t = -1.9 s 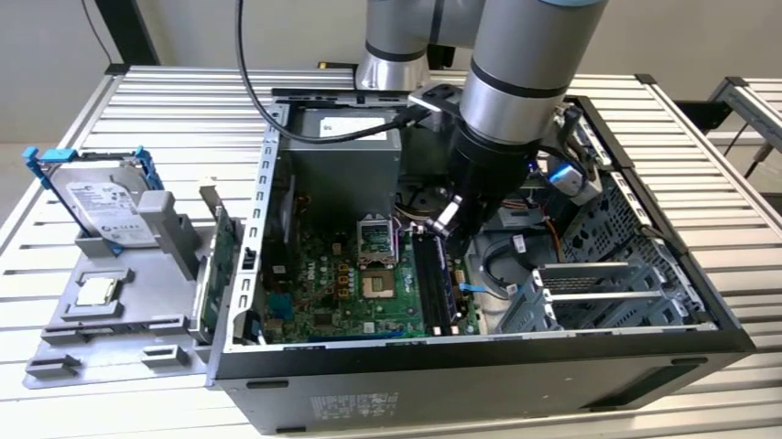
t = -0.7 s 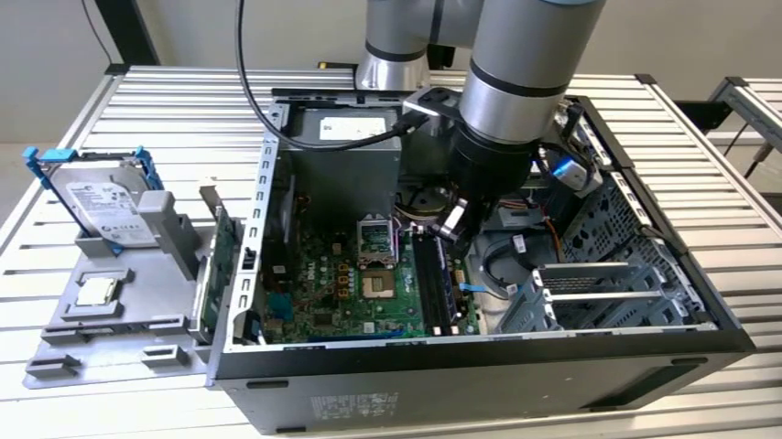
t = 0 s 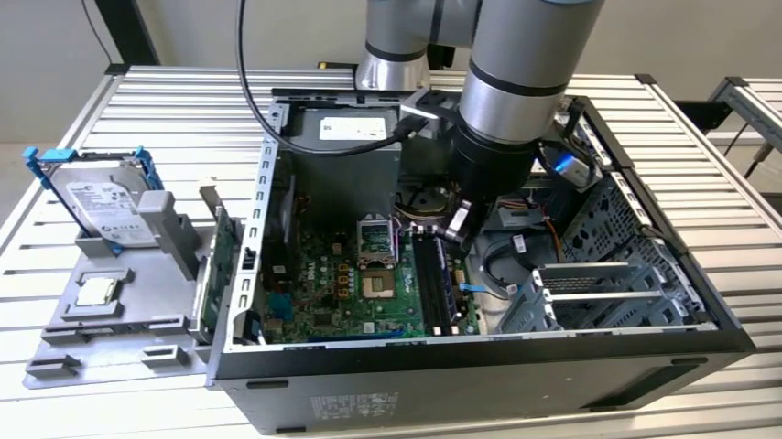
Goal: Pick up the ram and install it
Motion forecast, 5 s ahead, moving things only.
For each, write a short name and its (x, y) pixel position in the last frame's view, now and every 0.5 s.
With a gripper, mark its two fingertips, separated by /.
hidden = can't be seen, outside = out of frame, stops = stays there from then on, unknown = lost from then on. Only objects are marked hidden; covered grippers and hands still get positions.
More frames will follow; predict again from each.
gripper: (460, 254)/(460, 254) (460, 254)/(460, 254) (460, 253)/(460, 253) (457, 248)/(457, 248) (456, 245)/(456, 245) (455, 245)/(455, 245) (453, 246)/(453, 246) (450, 246)/(450, 246) stops

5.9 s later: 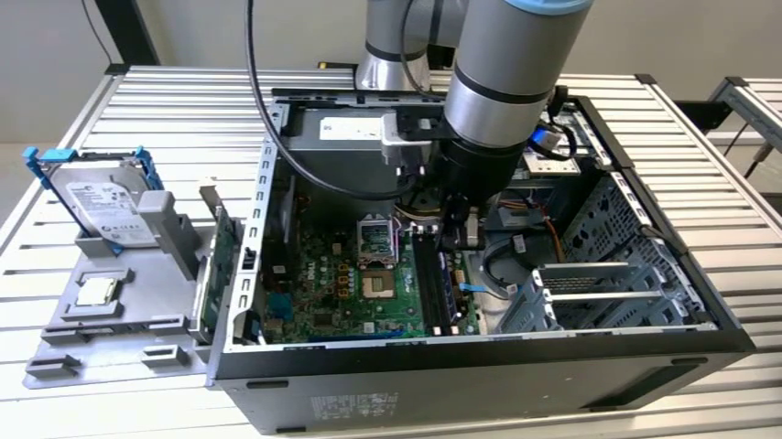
RAM stick: (446, 248) (446, 247) (447, 248) (448, 251) (448, 258) (448, 264) (447, 269) (445, 276) (445, 277) (446, 276) (449, 256)
gripper: (445, 247)/(445, 247) (446, 247)/(446, 247) (446, 247)/(446, 247) (449, 249)/(449, 249) (449, 255)/(449, 255) (449, 257)/(449, 257) (448, 262)/(448, 262) (448, 266)/(448, 266) (447, 269)/(447, 269) (448, 264)/(448, 264) (452, 254)/(452, 254)

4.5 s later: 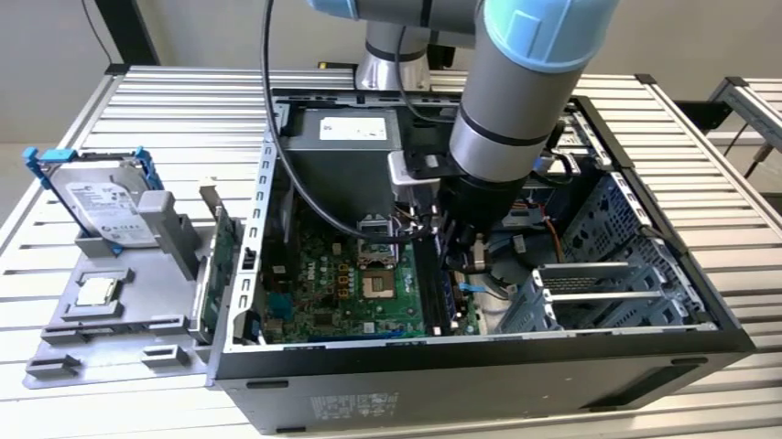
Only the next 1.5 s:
RAM stick: (446, 276) (449, 256) (451, 244) (452, 238)
gripper: (448, 264)/(448, 264) (452, 254)/(452, 254) (454, 246)/(454, 246) (454, 246)/(454, 246)

